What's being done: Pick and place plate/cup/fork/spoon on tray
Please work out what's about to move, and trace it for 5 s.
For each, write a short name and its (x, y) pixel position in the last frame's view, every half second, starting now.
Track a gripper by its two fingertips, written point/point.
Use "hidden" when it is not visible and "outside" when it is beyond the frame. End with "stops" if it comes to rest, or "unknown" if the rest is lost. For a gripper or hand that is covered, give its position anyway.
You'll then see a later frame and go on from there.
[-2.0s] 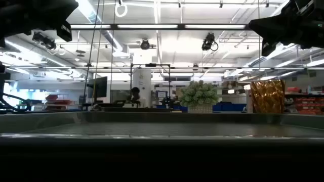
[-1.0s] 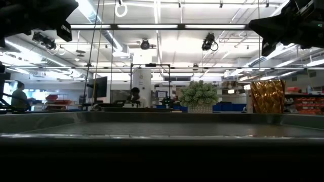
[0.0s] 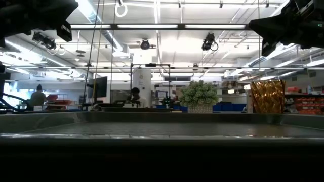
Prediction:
robot's left gripper: (78, 4)/(76, 2) (78, 4)/(76, 2) (78, 4)/(76, 2) (78, 4)/(76, 1) (78, 4)/(76, 1) (83, 8)/(81, 6) (86, 13)/(80, 3) (86, 12)/(82, 4) (84, 5)/outside (84, 4)/outside (87, 14)/(84, 5)
robot's right gripper: (248, 25)/(247, 26) (248, 25)/(247, 26) (248, 25)/(247, 26) (248, 25)/(247, 26) (249, 18)/(248, 20) (248, 19)/(247, 21) (246, 23)/(245, 26) (248, 15)/(247, 17) (252, 11)/(251, 13) (250, 8)/(249, 9) (246, 13)/(245, 14)

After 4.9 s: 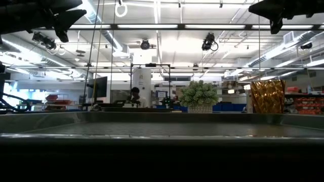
amber faceted cup: (268, 99) (268, 99) (268, 99) (268, 99) (268, 99) (268, 99) (268, 99) (267, 100) (264, 100) (259, 96) (244, 71)
robot's left gripper: (86, 12)/(83, 3) (87, 16)/(85, 8) (88, 19)/(86, 11) (89, 30)/(89, 23) (88, 23)/(88, 16) stops
robot's right gripper: (247, 10)/(247, 11) (238, 24)/(238, 29) (239, 25)/(239, 32) (248, 44)/(247, 47) (270, 66)/(266, 67) (279, 82)/(275, 82) (267, 86)/(265, 86) (266, 86)/(266, 86) (265, 87)/(265, 87) (262, 81)/(262, 81) (249, 53)/(249, 53)

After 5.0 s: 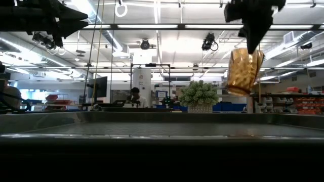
amber faceted cup: (244, 71) (252, 70) (256, 77) (260, 88) (261, 92) (266, 93) stops
robot's right gripper: (249, 53)/(249, 53) (256, 37)/(255, 37) (265, 51)/(265, 51) (269, 65)/(269, 65) (268, 68)/(267, 68) (272, 66)/(269, 68) (274, 65)/(267, 69) (276, 57)/(265, 64) (262, 33)/(252, 44) outside/(230, 14) outside/(228, 10)

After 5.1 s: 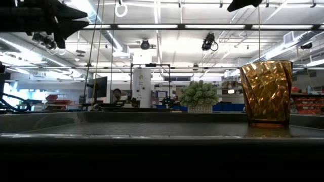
robot's left gripper: (89, 22)/(87, 14) (88, 18)/(85, 9) (90, 29)/(87, 21) (90, 34)/(88, 26) (90, 34)/(89, 26) (90, 34)/(89, 26) (93, 41)/(92, 33) (101, 41)/(102, 34) (110, 47)/(111, 41) (118, 49)/(120, 44) (127, 56)/(129, 52)
robot's right gripper: (230, 0)/(227, 11) (226, 9)/(224, 20) (234, 5)/(231, 15) (238, 6)/(235, 16) outside/(240, 7) outside/(242, 6) (246, 0)/(241, 9) outside/(241, 8) stops

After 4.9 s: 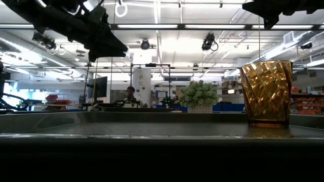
robot's left gripper: (126, 55)/(128, 50) (132, 62)/(134, 58) (141, 68)/(144, 64) (145, 70)/(148, 67) (146, 76)/(149, 73) (146, 77)/(150, 74) (131, 83)/(130, 85) (111, 95)/(107, 100) (116, 101)/(113, 105) (114, 110)/(110, 116) (113, 116)/(113, 116)

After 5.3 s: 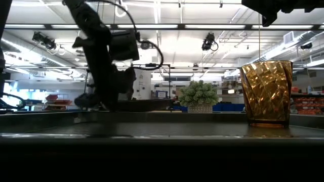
dark grey plate: (139, 105) (146, 87) (156, 72) (184, 64) (210, 78) (218, 104) (223, 114) (229, 114) (231, 114) (233, 114) (235, 114)
robot's left gripper: (115, 110)/(115, 110) (110, 85)/(109, 85) (88, 81)/(88, 81) (98, 87)/(97, 87) (114, 107)/(113, 107) (122, 110)/(117, 112) (143, 98)/(119, 112) (146, 97)/(123, 110) (146, 96)/(124, 109) (146, 91)/(125, 103) (149, 90)/(127, 103)
robot's right gripper: outside/(241, 2) outside/(241, 1) outside outside outside outside outside outside stops

